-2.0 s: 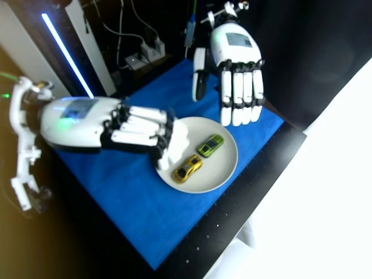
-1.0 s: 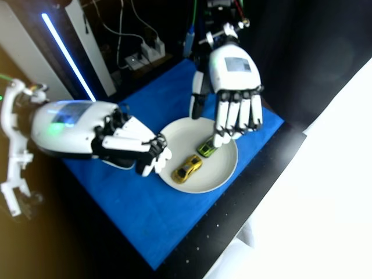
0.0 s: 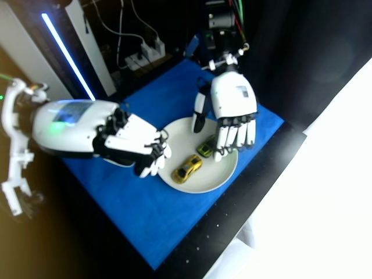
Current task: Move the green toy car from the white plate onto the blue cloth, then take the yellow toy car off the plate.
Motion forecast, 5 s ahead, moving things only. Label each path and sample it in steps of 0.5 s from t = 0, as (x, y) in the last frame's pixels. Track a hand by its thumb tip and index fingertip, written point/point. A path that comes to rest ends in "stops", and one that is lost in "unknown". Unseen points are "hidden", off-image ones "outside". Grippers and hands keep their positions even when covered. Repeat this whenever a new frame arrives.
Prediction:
green toy car: (210, 145) (210, 145) (210, 145) (209, 142) (205, 126) (193, 95) (179, 86) (169, 95) (168, 101) stops
left robot hand: (133, 164)/(142, 177) (131, 163)/(141, 178) (130, 161)/(140, 179) (130, 161)/(138, 178) (129, 161)/(137, 179) (127, 163)/(135, 181) (126, 170)/(132, 185) (126, 171)/(131, 188) (127, 169)/(133, 187) (156, 173)/(159, 189) (166, 186)/(169, 198)
right robot hand: (195, 132)/(217, 160) (197, 134)/(217, 161) (200, 136)/(218, 160) (202, 134)/(219, 152) (200, 121)/(213, 136) (189, 91)/(196, 103) (173, 79)/(180, 93) (163, 82)/(176, 103) (156, 73)/(184, 98) (167, 68)/(199, 91) (167, 71)/(194, 93)

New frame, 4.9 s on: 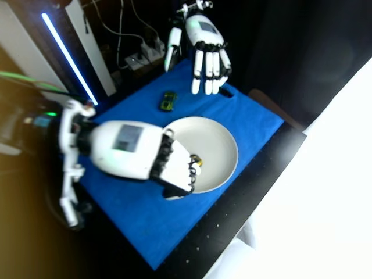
left robot hand: (164, 186)/(167, 198) (173, 186)/(178, 199) (171, 187)/(166, 199) (180, 177)/(193, 196) (179, 174)/(191, 193) (179, 173)/(189, 192) (179, 175)/(188, 193) (180, 176)/(187, 194) (181, 173)/(194, 194) (180, 173)/(180, 192) (172, 161)/(169, 182)

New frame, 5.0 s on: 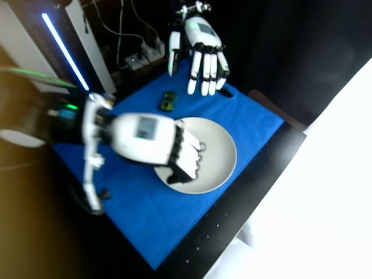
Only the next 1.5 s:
left robot hand: (172, 161)/(169, 182) (152, 152)/(147, 171) (132, 142)/(126, 160) (112, 133)/(104, 149)
right robot hand: (171, 76)/(191, 94) (175, 76)/(191, 88) (180, 77)/(191, 83) (184, 77)/(191, 78)

